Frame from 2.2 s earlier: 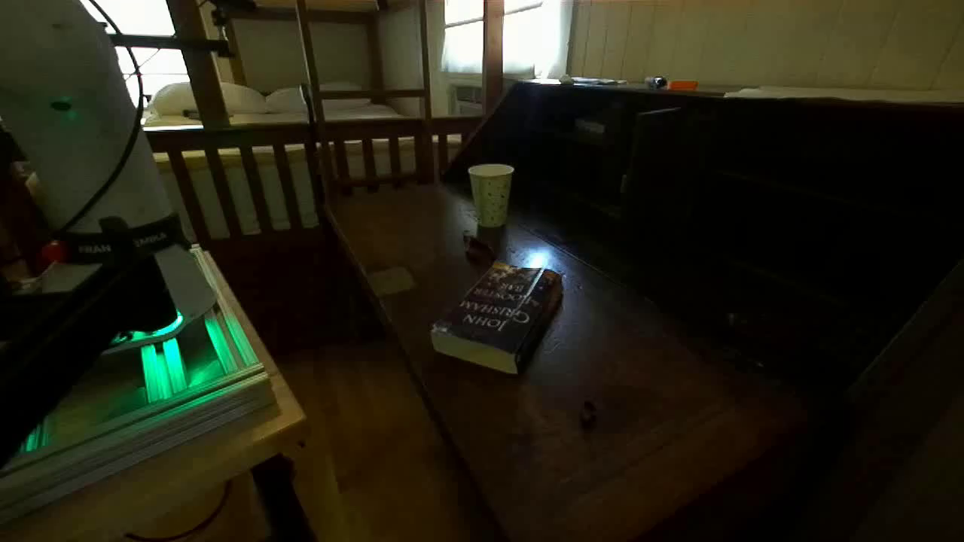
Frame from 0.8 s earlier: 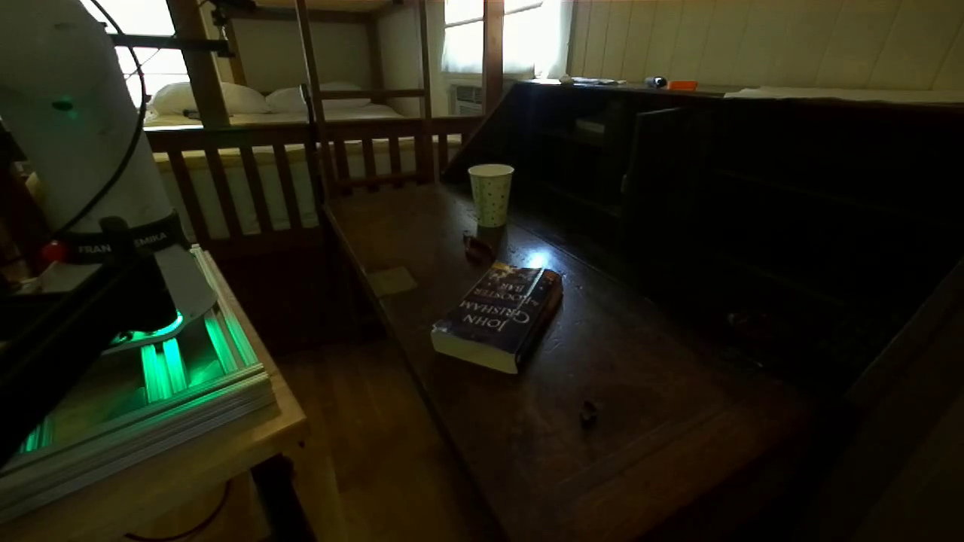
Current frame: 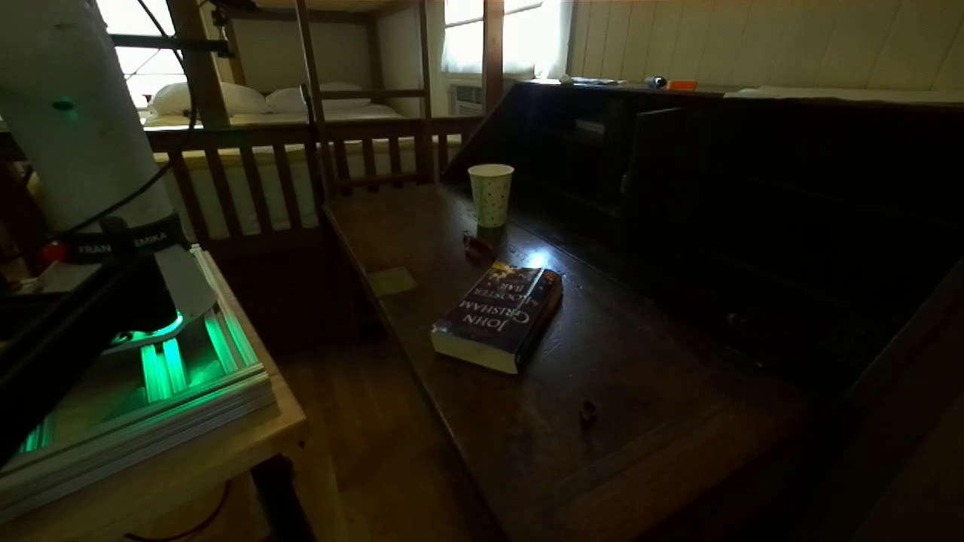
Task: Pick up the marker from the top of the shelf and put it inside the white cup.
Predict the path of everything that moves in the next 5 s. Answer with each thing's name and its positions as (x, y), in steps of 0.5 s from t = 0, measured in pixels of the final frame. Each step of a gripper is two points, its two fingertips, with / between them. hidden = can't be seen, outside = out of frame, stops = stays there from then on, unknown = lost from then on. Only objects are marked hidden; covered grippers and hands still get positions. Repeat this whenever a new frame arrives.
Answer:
gripper: outside outside outside outside outside (657, 10)/(608, 24) (663, 42)/(617, 52) (667, 62)/(622, 68) (668, 72)/(624, 75) (663, 83)/(631, 84) (647, 68)/(638, 68)

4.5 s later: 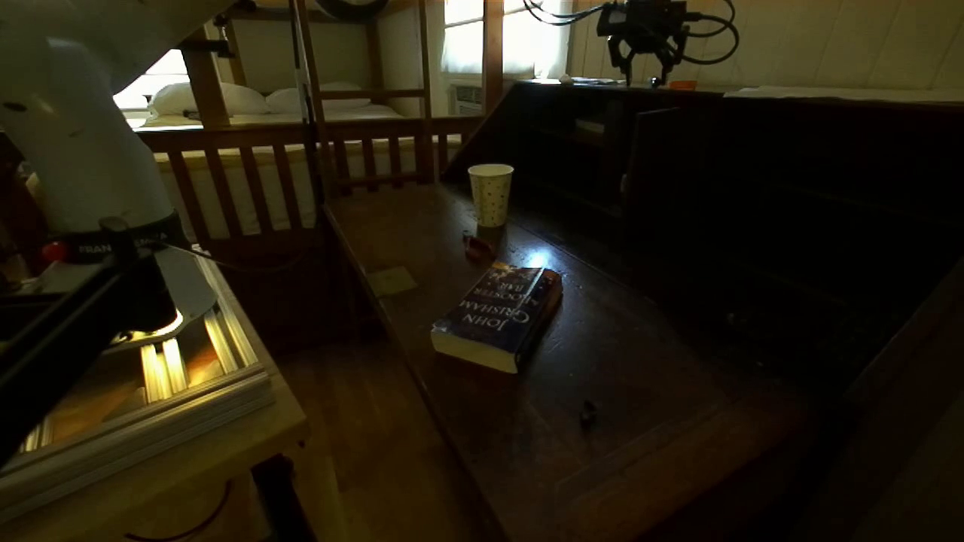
marker with dark cap: (654, 81) (651, 81) (648, 81) (646, 81) (646, 81) (626, 44) (605, 6) (540, 4) (490, 28) (476, 50) (472, 92)
gripper: (664, 83)/(631, 84) (648, 69)/(637, 69) (657, 64)/(641, 65) (668, 65)/(635, 68) (661, 82)/(636, 84) (638, 74)/(629, 75) (608, 0)/(597, 3) outside outside (465, 1)/(457, 5) (470, 61)/(462, 62)

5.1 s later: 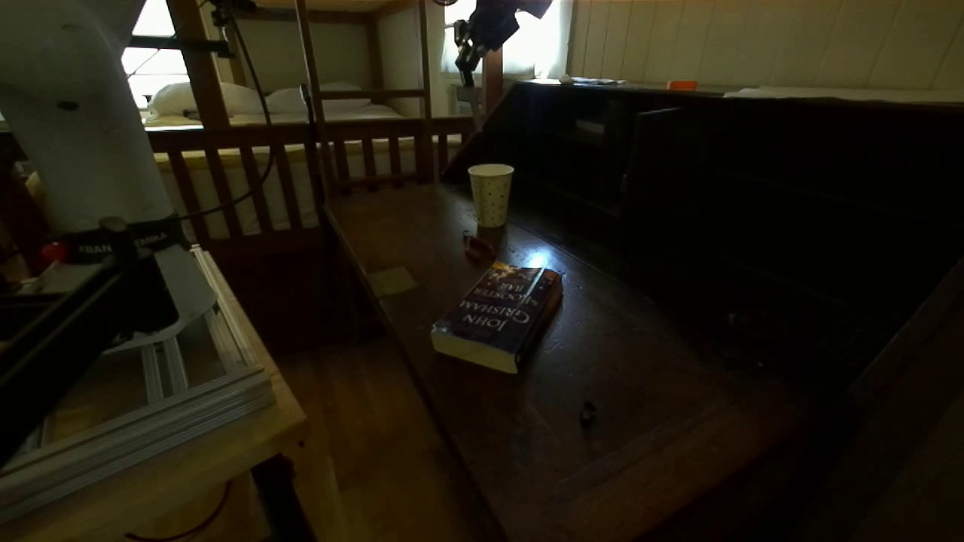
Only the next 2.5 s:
marker with dark cap: (471, 99) (476, 118) (477, 134) (482, 146) (487, 168) (491, 194)
gripper: (471, 66)/(462, 66) (475, 87)/(466, 87) (480, 106)/(471, 105) (484, 120)/(474, 120) (493, 154)/(484, 153) (500, 159)/(481, 157)

